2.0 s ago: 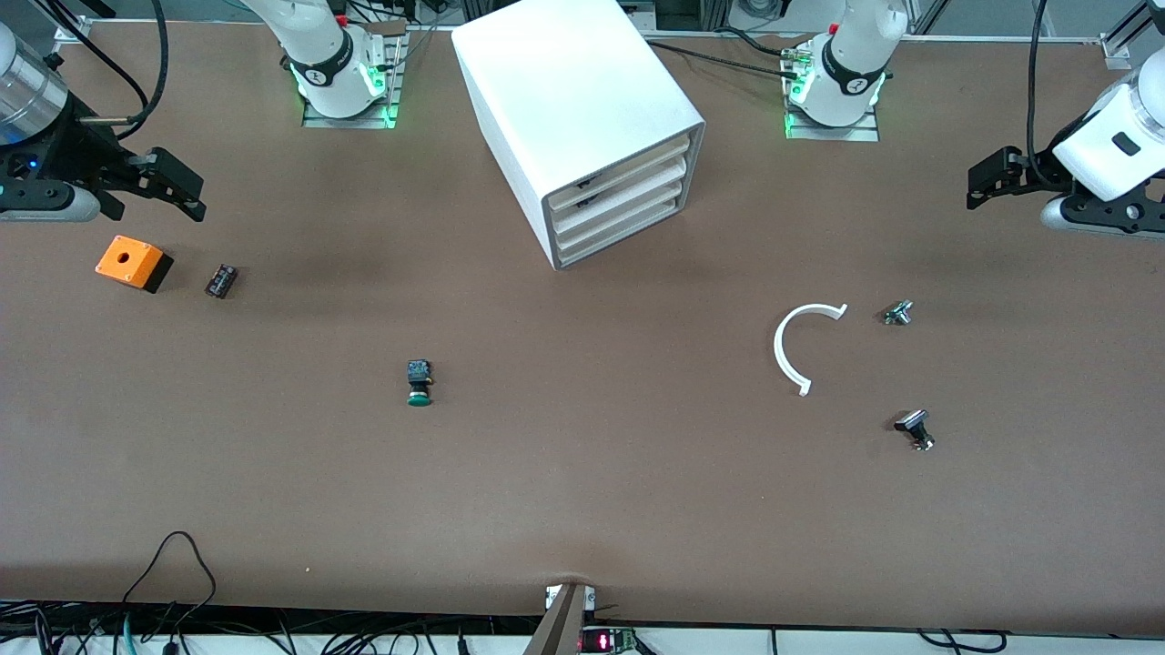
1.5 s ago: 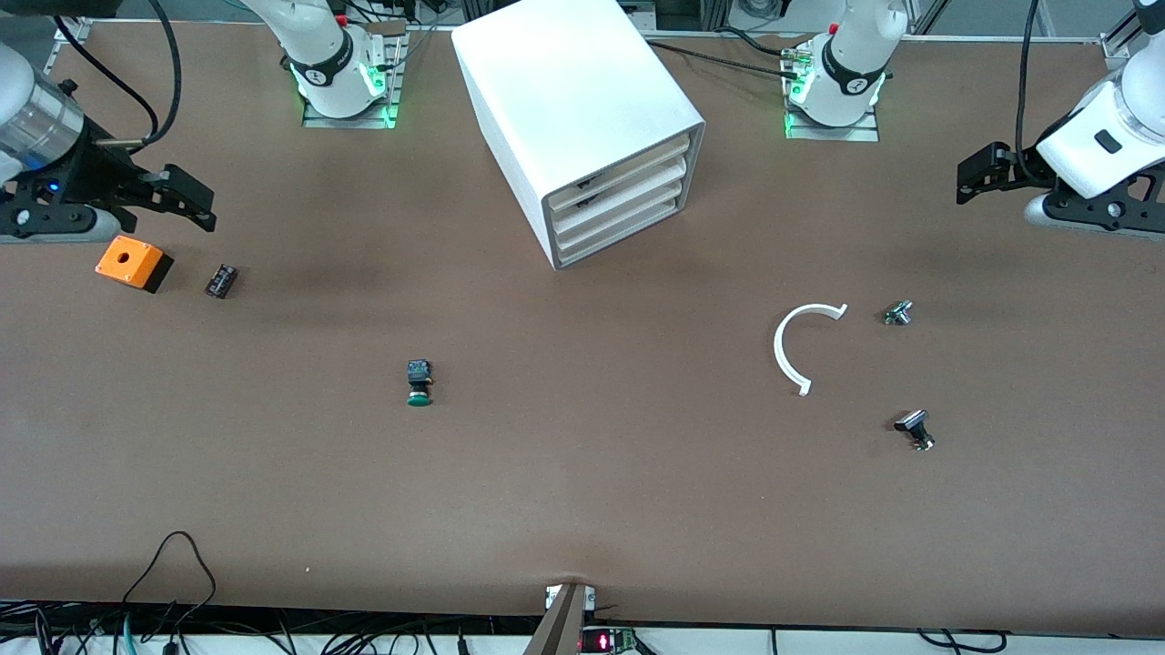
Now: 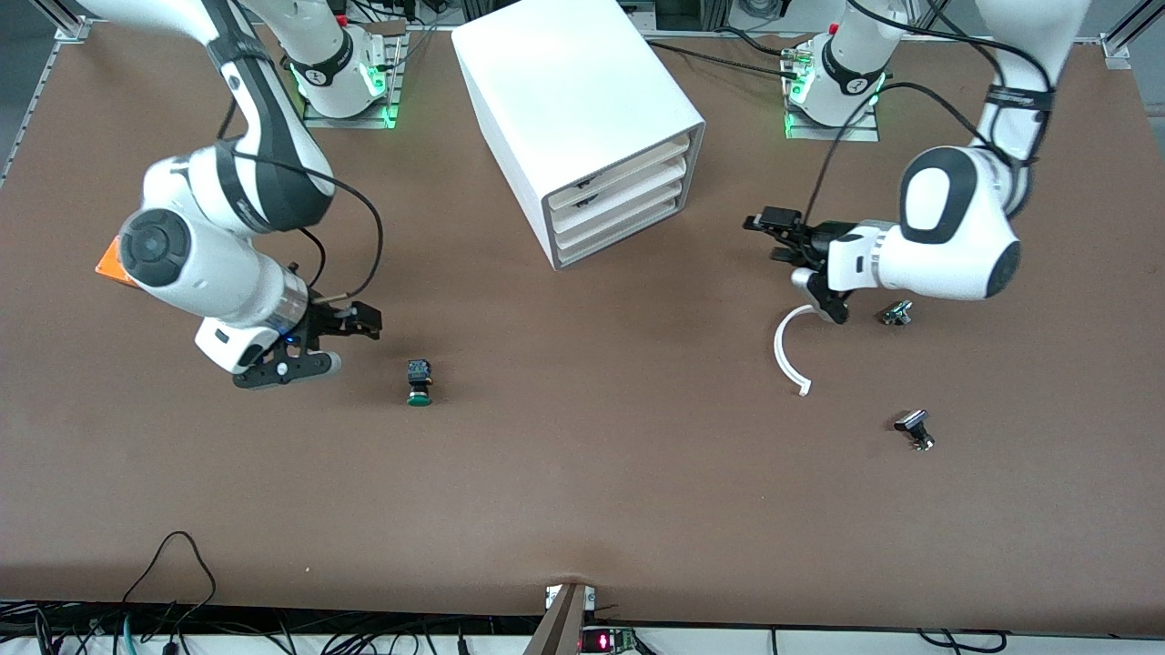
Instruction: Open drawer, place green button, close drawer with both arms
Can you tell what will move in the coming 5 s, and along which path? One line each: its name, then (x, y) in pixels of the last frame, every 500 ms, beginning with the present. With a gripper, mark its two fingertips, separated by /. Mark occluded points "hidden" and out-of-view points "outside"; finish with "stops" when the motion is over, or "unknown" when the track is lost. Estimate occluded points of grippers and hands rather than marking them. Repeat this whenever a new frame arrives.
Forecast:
green push button: (419, 382) (419, 382) (419, 382) (419, 382) (422, 392) (426, 402) (485, 394) (548, 370) (599, 331) (630, 301) (646, 284)
white drawer: (588, 189) (588, 189) (588, 189) (588, 189) (588, 189) (588, 189) (607, 214) (623, 235) stops
robot's left gripper: (747, 224)/(772, 253) (699, 219)/(709, 245) (660, 213)/(665, 236) (646, 205)/(648, 223) (642, 203)/(644, 215) (642, 206)/(642, 210) (653, 234)/(653, 238) (675, 265)/(676, 268) (696, 275)/(704, 286) (750, 290)/(780, 290) (805, 285)/(851, 280)
robot's right gripper: (316, 344)/(372, 334) (369, 367)/(419, 357) (391, 371)/(437, 361) (400, 374)/(439, 365) (411, 374)/(431, 369) (418, 393)/(439, 389) (488, 384)/(510, 385) (548, 359)/(569, 365) (605, 316)/(624, 326) (634, 289)/(651, 301) (654, 271)/(670, 284)

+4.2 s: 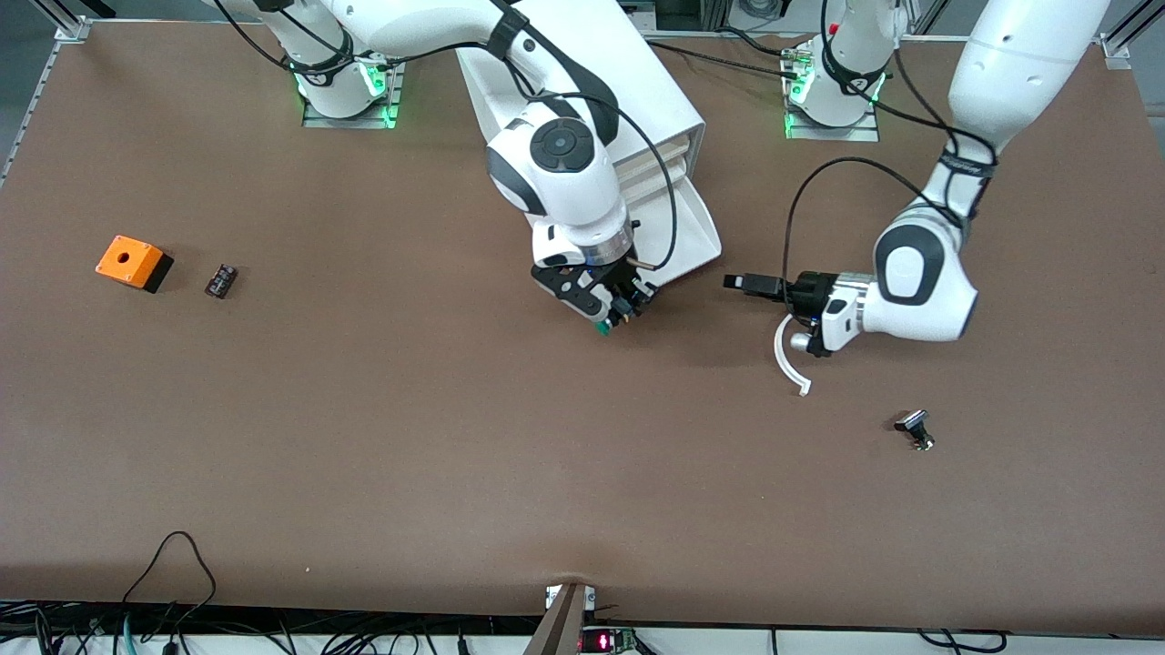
green push button: (615, 313) (643, 291) (649, 279) (652, 275) hidden (652, 275) (652, 275) (646, 267) (637, 254) (624, 233) (614, 216)
white drawer: (628, 240) (628, 240) (628, 240) (628, 240) (628, 240) (628, 240) (628, 240) (622, 233) (613, 222) (600, 203) (589, 190)
robot's left gripper: (726, 283)/(746, 290) (768, 290)/(805, 287) (837, 288)/(889, 281) (864, 302)/(920, 293) (862, 310)/(916, 295) (799, 338)/(848, 320) (713, 325)/(759, 306) (682, 316)/(724, 299) (649, 286)/(691, 270) (627, 260)/(669, 245) (612, 240)/(653, 224)
robot's right gripper: (621, 300)/(638, 311) (647, 280)/(663, 293) (658, 263)/(673, 276) (648, 259)/(679, 286) (610, 287)/(658, 309) (518, 334)/(576, 348) (402, 356)/(466, 363) (271, 341)/(336, 352) (187, 309)/(255, 315) (131, 241)/(202, 250) (119, 215)/(192, 220)

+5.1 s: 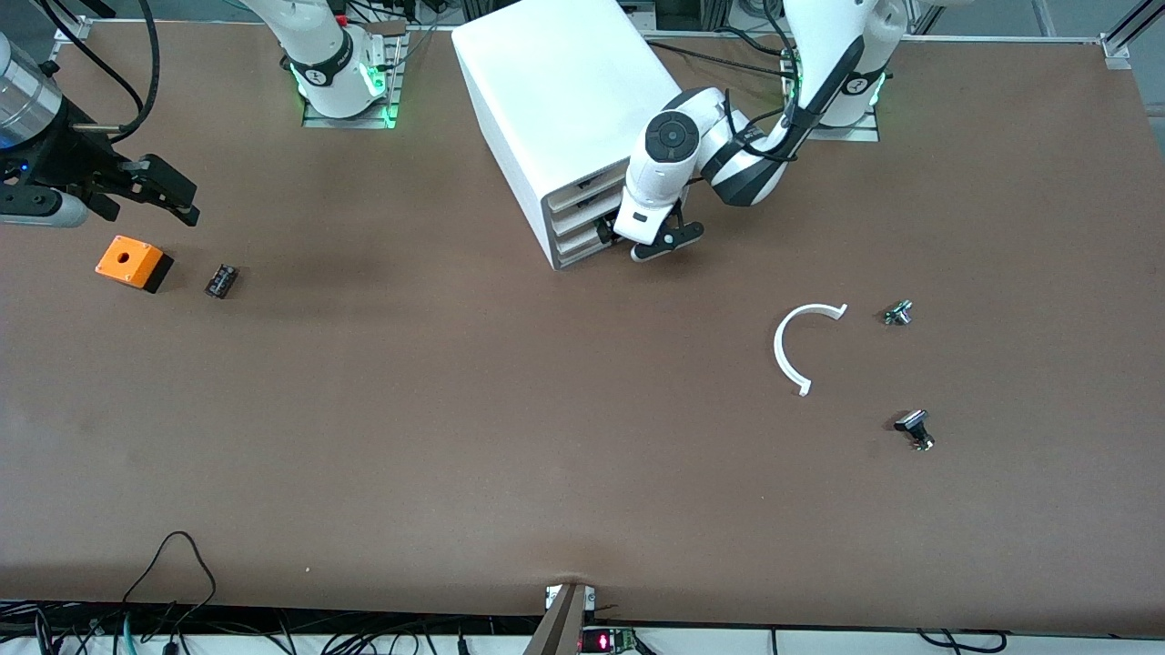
robot's left gripper: (612, 240)/(653, 224) (611, 237)/(653, 220) (622, 253)/(664, 238) (682, 271)/(732, 257) (796, 269)/(860, 264) (928, 254)/(999, 265) (970, 232)/(1044, 245) (971, 249)/(1047, 256) (962, 236)/(1036, 236) stops
robot's right gripper: (119, 215)/(192, 220) (123, 220)/(194, 227) (123, 221)/(195, 228) (122, 223)/(194, 228) (114, 223)/(187, 229) (104, 223)/(178, 226) (95, 223)/(170, 225) stops

